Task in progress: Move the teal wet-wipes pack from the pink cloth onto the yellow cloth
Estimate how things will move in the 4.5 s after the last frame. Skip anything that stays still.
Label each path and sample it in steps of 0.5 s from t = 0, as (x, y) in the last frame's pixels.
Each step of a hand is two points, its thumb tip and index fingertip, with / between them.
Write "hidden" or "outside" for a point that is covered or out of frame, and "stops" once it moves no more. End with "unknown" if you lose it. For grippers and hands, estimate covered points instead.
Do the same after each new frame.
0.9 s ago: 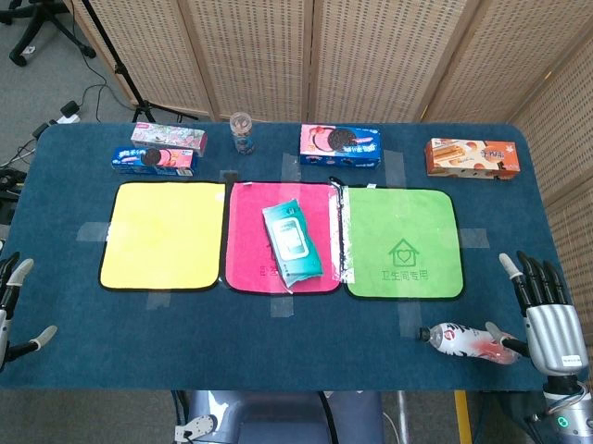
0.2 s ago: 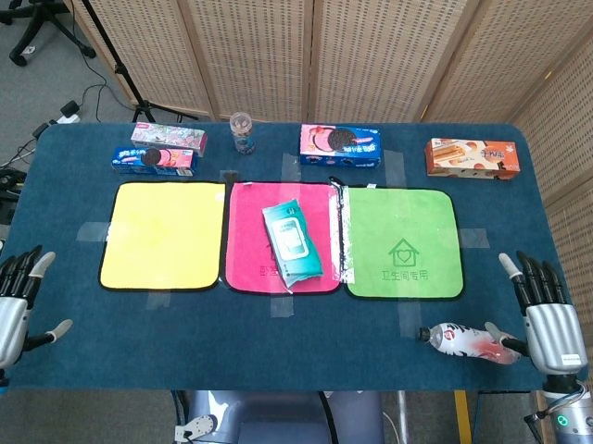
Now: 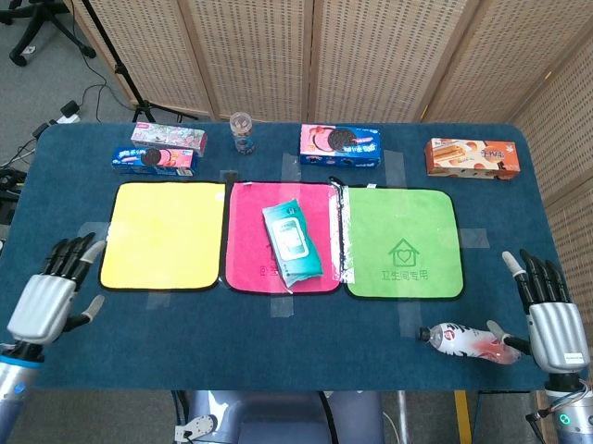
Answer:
teal wet-wipes pack: (292, 243) (292, 243) (292, 243) (292, 243) (290, 244) (268, 237) (220, 226) (181, 220) (162, 220) (159, 224)
left robot hand: (102, 297)/(104, 242) (223, 265)/(247, 236) (271, 264)/(294, 238) (298, 266)/(325, 246) (298, 269)/(326, 260) (274, 261)/(300, 255) (226, 249)/(251, 240) (187, 245)/(210, 235) (169, 246)/(191, 235) (165, 248)/(183, 231)
right robot hand: (489, 322)/(505, 253) (494, 318)/(513, 249) (492, 317)/(509, 248) (497, 313)/(516, 243) (500, 310)/(520, 242) (500, 311)/(520, 242) (497, 312)/(517, 243) (494, 314)/(514, 244) stops

